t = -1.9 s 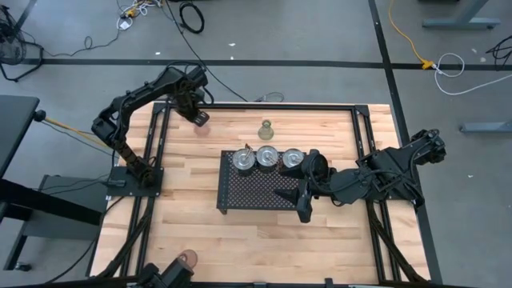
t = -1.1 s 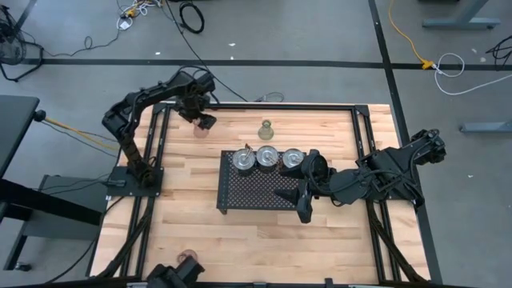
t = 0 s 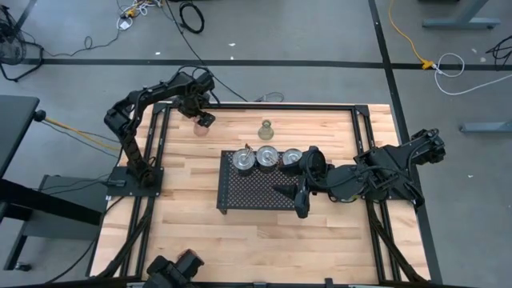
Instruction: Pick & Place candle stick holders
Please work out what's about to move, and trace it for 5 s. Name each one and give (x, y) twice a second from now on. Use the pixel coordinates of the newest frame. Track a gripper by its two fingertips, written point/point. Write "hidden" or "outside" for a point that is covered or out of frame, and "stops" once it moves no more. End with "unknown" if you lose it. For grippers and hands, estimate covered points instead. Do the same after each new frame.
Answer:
pink glass candle holder: (202, 128) (202, 128) (202, 128) (202, 128) (194, 134) (189, 143) (195, 165) (217, 199) (241, 203) (265, 198) (269, 195)
robot's left gripper: (192, 119)/(202, 125) (193, 117)/(203, 124) (193, 118)/(203, 125) (196, 120)/(201, 124) (188, 126)/(194, 130) (183, 132)/(188, 137) (186, 152)/(190, 157) (204, 185)/(207, 191) (247, 198)/(252, 205) (257, 187)/(263, 193) (258, 182)/(264, 188)
robot's right gripper: (272, 186)/(278, 169) (271, 185)/(278, 168) (271, 185)/(278, 168) (271, 185)/(278, 168) (272, 185)/(278, 168) (270, 180)/(277, 164) (268, 170)/(276, 155) (271, 163)/(279, 147) (314, 150)/(318, 133) (325, 155)/(328, 138) (325, 156)/(328, 138)

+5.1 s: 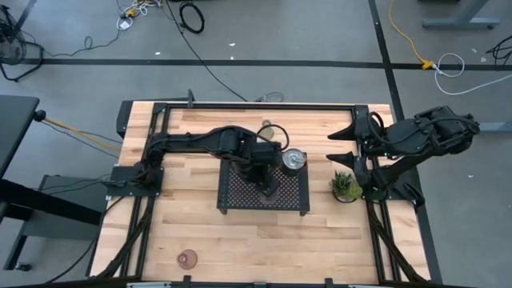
pink glass candle holder: (269, 194) (270, 194) (270, 193) (271, 191) (270, 183) stops
robot's left gripper: (258, 183)/(265, 189) (259, 181)/(266, 187) (261, 180)/(268, 186) (263, 179)/(271, 185) (263, 176)/(271, 184) (268, 175)/(276, 182) (264, 144)/(272, 150) (238, 105)/(245, 113) (224, 85)/(232, 96) (222, 80)/(230, 90) (219, 74)/(227, 84)
robot's right gripper: (325, 156)/(328, 138) (326, 156)/(328, 138) (326, 156)/(329, 138) (326, 157)/(329, 138) (326, 157)/(329, 138) (325, 150)/(330, 132) (317, 128)/(326, 113) (279, 113)/(288, 101) (258, 123)/(266, 114) (256, 124)/(264, 118) (261, 125)/(270, 117)

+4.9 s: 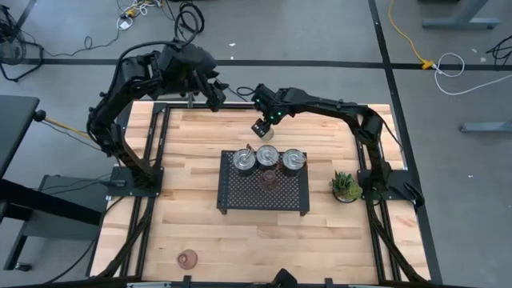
green glass candle holder: (266, 130) (266, 130) (266, 130) (266, 130) (266, 130) (269, 122) (278, 106) (293, 142) (299, 182) (297, 194) hidden
robot's right gripper: (260, 127)/(268, 119) (261, 125)/(271, 116) (259, 127)/(269, 118) (261, 130)/(271, 120) (264, 127)/(268, 122) (266, 117)/(270, 112) (279, 101)/(285, 94) (296, 135)/(300, 126) (308, 190)/(308, 179) (298, 198)/(299, 188) (290, 187)/(292, 177)

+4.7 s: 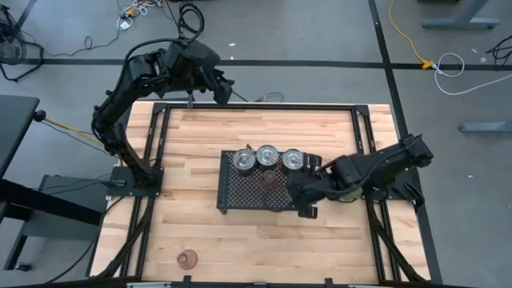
robot's left gripper: (224, 73)/(233, 81) (224, 73)/(233, 81) (221, 75)/(230, 84) (219, 78)/(228, 86) (213, 91)/(222, 99) (223, 138)/(231, 145) (192, 230)/(202, 238) (180, 260)/(191, 264) (179, 262)/(190, 266) (181, 260)/(192, 264) (185, 257)/(196, 262)
robot's right gripper: (296, 191)/(297, 182) (289, 186)/(291, 177) (288, 186)/(291, 173) (289, 184)/(291, 173) (291, 178)/(293, 168) (303, 170)/(306, 160) (324, 153)/(327, 144) (323, 153)/(326, 143) stops

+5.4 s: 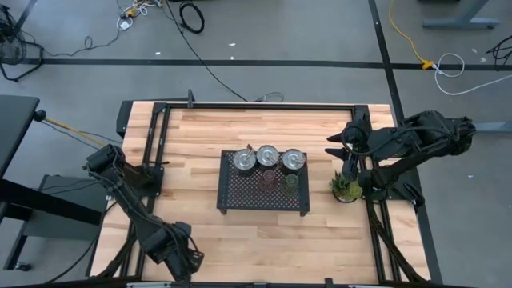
robot's left gripper: (173, 258)/(184, 263) (175, 257)/(187, 262) (176, 260)/(187, 264) (176, 252)/(188, 256) (182, 249)/(192, 253) (180, 252)/(190, 256) (182, 252)/(190, 255) (181, 249)/(189, 253) (203, 216)/(211, 221) (221, 180)/(228, 185) (232, 182)/(238, 187)

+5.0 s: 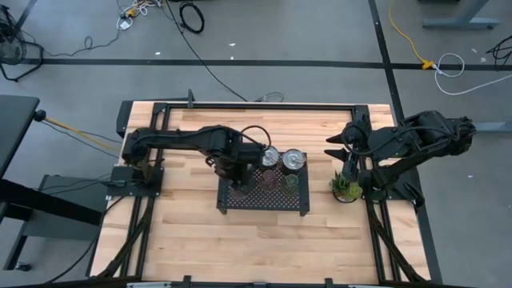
robot's left gripper: (232, 182)/(238, 187) (237, 182)/(244, 188) (244, 178)/(254, 186) (245, 177)/(254, 185) (244, 171)/(253, 179) (228, 157)/(235, 166) (179, 129)/(184, 143) (179, 128)/(185, 140) (186, 140)/(190, 150) (193, 150)/(197, 160) (192, 147)/(196, 157)
robot's right gripper: (324, 151)/(327, 141) (323, 151)/(326, 141) (323, 151)/(326, 141) (323, 151)/(326, 141) (323, 151)/(326, 141) (329, 145)/(332, 135) (355, 143)/(359, 135) (339, 135)/(343, 128) (327, 142)/(329, 136) (315, 162)/(317, 157) (314, 170)/(315, 164)

